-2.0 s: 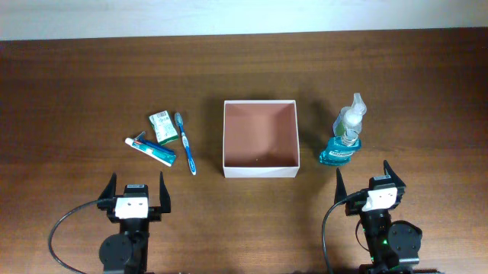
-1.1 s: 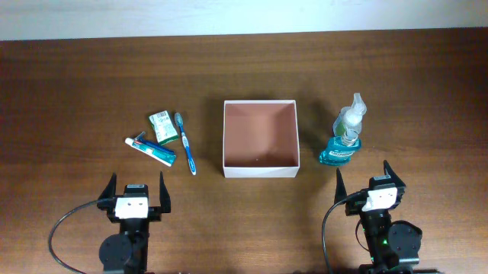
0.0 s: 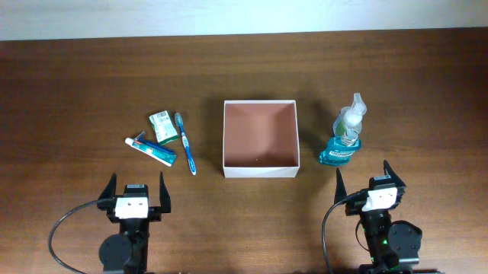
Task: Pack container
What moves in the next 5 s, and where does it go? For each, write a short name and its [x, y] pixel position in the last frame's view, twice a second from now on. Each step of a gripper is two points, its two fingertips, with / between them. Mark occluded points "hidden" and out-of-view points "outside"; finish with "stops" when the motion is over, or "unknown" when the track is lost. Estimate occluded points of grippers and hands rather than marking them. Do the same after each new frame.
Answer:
robot's right gripper: [339, 170]/[380, 164] [339, 170]/[380, 164] [339, 170]/[380, 164] [339, 170]/[380, 164] [339, 168]/[380, 160] [367, 140]/[418, 134] [337, 133]/[366, 129] [341, 129]/[367, 129] [324, 136]/[347, 132] [330, 135]/[350, 132] [329, 135]/[354, 131]

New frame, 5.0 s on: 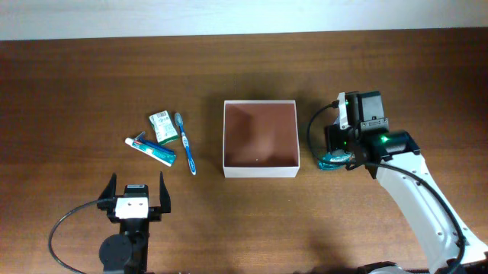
teal mouthwash bottle: [335, 155] [337, 155] [337, 155] [339, 155] [336, 148] [306, 118] [282, 96] [282, 102] [282, 109] stops
robot's right gripper: [329, 135]/[354, 131] [334, 137]/[360, 134] [333, 140]/[355, 138] [341, 136]/[348, 136] [344, 125]/[352, 124] [310, 93]/[318, 92] [282, 74]/[289, 73] [277, 82]/[285, 82] [279, 86]/[286, 87] [276, 87]/[290, 87] [277, 78]/[296, 78]

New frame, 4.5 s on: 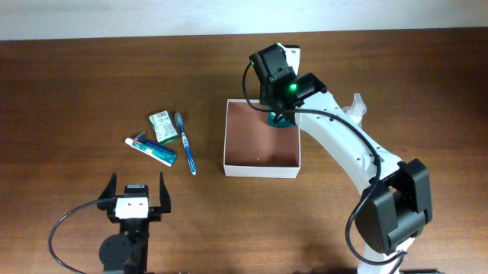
robot's right gripper: [276, 86]/[291, 87] [278, 76]/[298, 76] [327, 96]/[347, 97] [349, 93]/[379, 96] [350, 112]/[382, 116] [342, 120]/[371, 115] [340, 113]/[369, 108] [344, 110]/[366, 107] [347, 107]/[361, 106] [350, 107]/[359, 106] [355, 106]/[363, 106]

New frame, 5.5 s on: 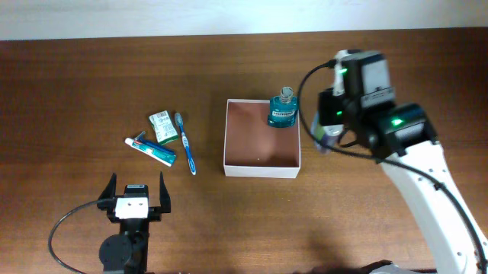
clear soap pump bottle: [329, 128] [306, 128] [295, 130] [292, 134] [290, 138] stops
robot's left gripper: [117, 174]/[160, 174] [117, 174]/[160, 174] [117, 174]/[160, 174] [117, 174]/[160, 174] [117, 174]/[160, 174] [117, 174]/[160, 174] [117, 174]/[160, 174] [116, 174]/[160, 174] [114, 171]/[158, 171] [110, 158]/[156, 159] [157, 110]/[191, 119]
robot's right gripper: [325, 98]/[334, 98] [295, 98]/[304, 97] [290, 98]/[299, 98] [287, 102]/[295, 102] [286, 104]/[300, 104] [289, 111]/[304, 110] [352, 109]/[383, 114] [386, 106]/[430, 122] stops

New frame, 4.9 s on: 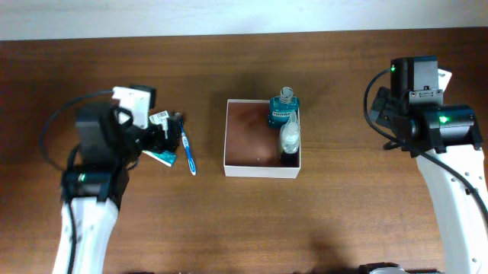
robot's left gripper: [145, 109]/[183, 118] [137, 132]/[170, 119] [144, 129]/[172, 117] [144, 124]/[169, 114] [147, 130]/[171, 122] [149, 132]/[171, 124] [151, 131]/[170, 124] [150, 130]/[170, 124] [148, 101]/[160, 99] [224, 108]/[237, 109] [239, 124]/[257, 126]

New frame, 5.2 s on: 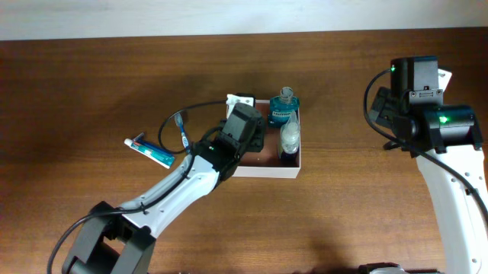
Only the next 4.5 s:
robot's left gripper: [238, 122]/[260, 124] [237, 116]/[237, 116] [230, 74]/[230, 74] [236, 65]/[236, 65] [233, 85]/[233, 85] [231, 91]/[231, 91] [230, 98]/[230, 98] [174, 98]/[207, 98] [170, 136]/[199, 131] [174, 143]/[200, 137]

